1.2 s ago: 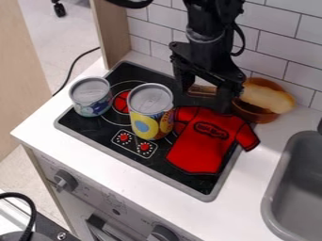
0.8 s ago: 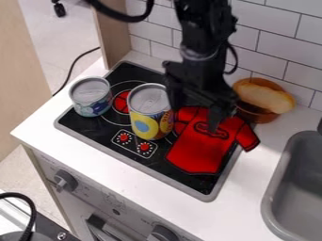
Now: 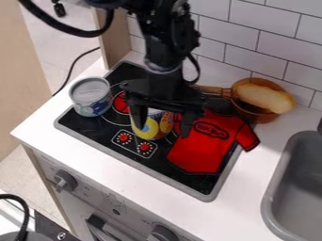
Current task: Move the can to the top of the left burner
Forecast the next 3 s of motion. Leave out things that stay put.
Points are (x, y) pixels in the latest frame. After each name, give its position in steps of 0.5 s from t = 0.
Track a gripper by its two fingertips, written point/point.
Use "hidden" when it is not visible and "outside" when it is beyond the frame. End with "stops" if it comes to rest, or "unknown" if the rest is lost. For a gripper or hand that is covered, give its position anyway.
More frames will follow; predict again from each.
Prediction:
tall yellow can: (151, 111) (152, 109) (155, 97) (152, 82) (149, 73) stops
black robot gripper: (140, 129)/(184, 137) (127, 123)/(170, 128) (130, 111)/(171, 116) (129, 98)/(169, 104) (127, 90)/(166, 98) (116, 98)/(159, 106) (154, 109)/(187, 130)

